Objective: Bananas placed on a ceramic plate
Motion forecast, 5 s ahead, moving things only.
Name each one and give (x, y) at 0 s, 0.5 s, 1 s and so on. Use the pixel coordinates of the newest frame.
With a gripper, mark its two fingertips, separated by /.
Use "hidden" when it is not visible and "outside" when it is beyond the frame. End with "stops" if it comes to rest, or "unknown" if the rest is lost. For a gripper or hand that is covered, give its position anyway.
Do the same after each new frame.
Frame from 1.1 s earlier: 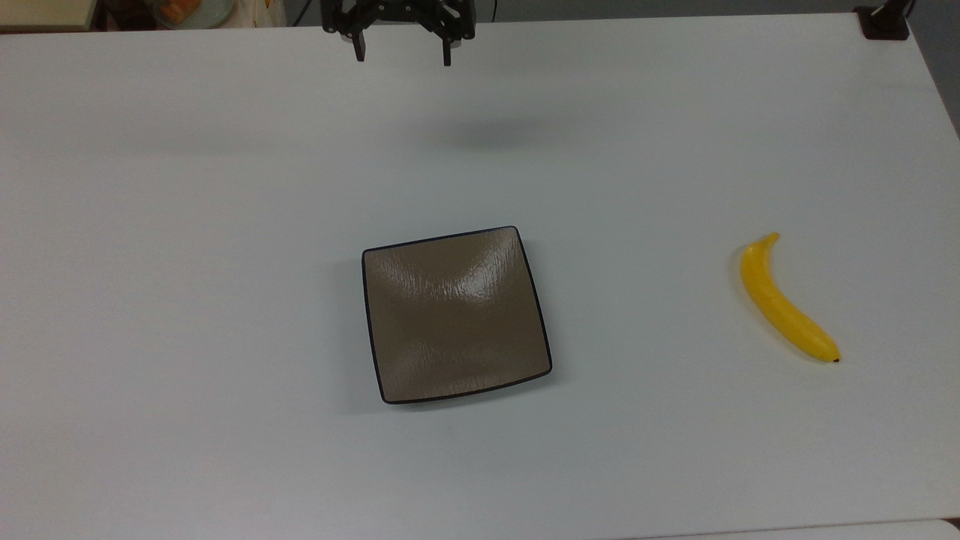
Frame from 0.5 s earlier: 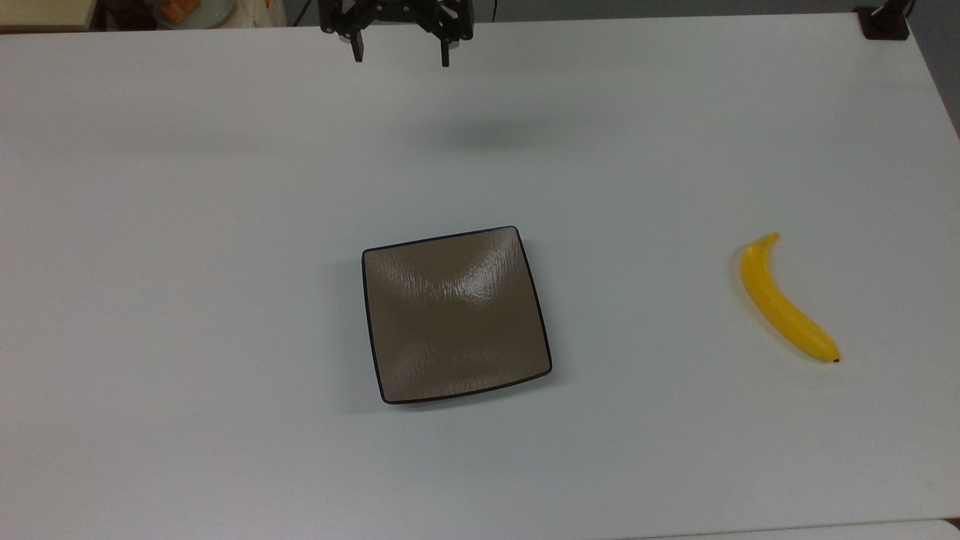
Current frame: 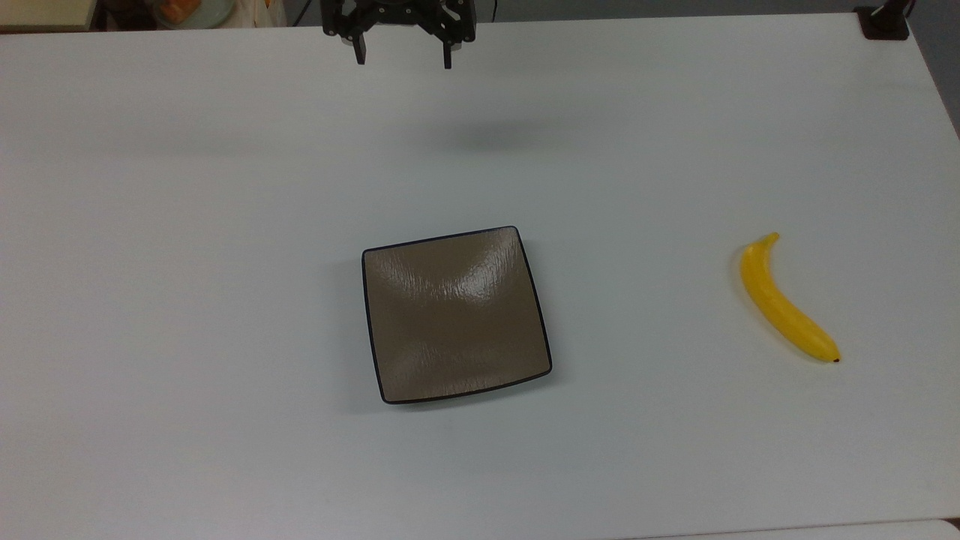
yellow banana: (780, 305) (780, 305) (780, 305) (780, 305) (780, 305) (780, 305) (780, 305) (782, 304) (803, 302) (805, 308) (773, 317)
gripper: (366, 60)/(445, 64) (402, 82)/(480, 83) (484, 125)/(561, 123) (586, 159)/(662, 152) (674, 212)/(748, 196) (738, 247)/(805, 223) (753, 275)/(812, 253) (751, 282)/(805, 264) (764, 285)/(783, 278) (766, 291)/(786, 284) (735, 296)/(759, 291)

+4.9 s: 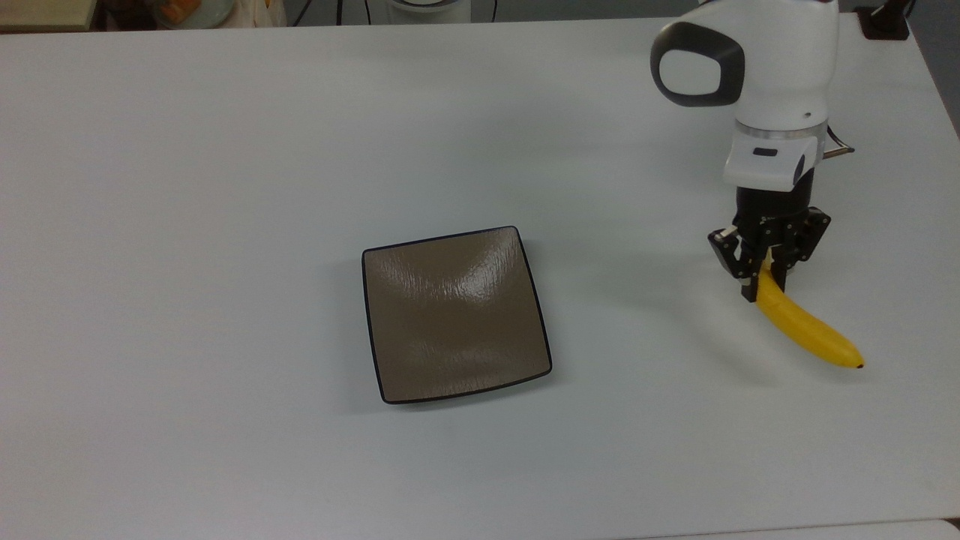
yellow banana: (795, 320) (717, 311) (628, 290) (532, 306) (467, 309) (459, 313) (464, 308) stops
gripper: (751, 298)/(774, 292) (679, 282)/(704, 279) (589, 253)/(615, 251) (497, 269)/(522, 269) (458, 268)/(509, 269) (452, 259)/(525, 262) (454, 188)/(531, 192) (404, 130)/(482, 134) (379, 68)/(458, 68) (390, 63)/(470, 62) (381, 67)/(460, 67)

